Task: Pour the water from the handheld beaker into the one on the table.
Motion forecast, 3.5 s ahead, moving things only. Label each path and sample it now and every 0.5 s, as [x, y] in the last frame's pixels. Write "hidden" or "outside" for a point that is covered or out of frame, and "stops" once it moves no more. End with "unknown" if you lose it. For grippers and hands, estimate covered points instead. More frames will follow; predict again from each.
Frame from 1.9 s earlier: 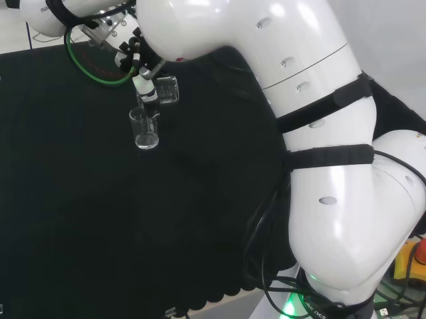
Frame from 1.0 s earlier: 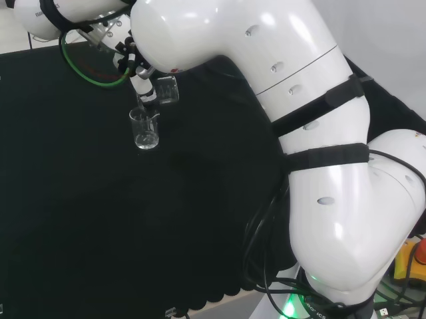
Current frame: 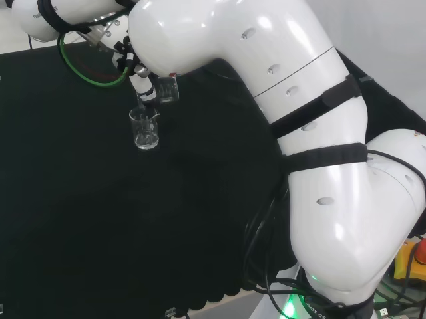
clear glass beaker: [158, 90] [157, 91] [156, 90] [156, 90] [155, 90] [157, 88] [160, 84] [164, 79]
robot's hand: [150, 95] [150, 95] [150, 95] [148, 95] [148, 94] [148, 92] [152, 90] [155, 82]

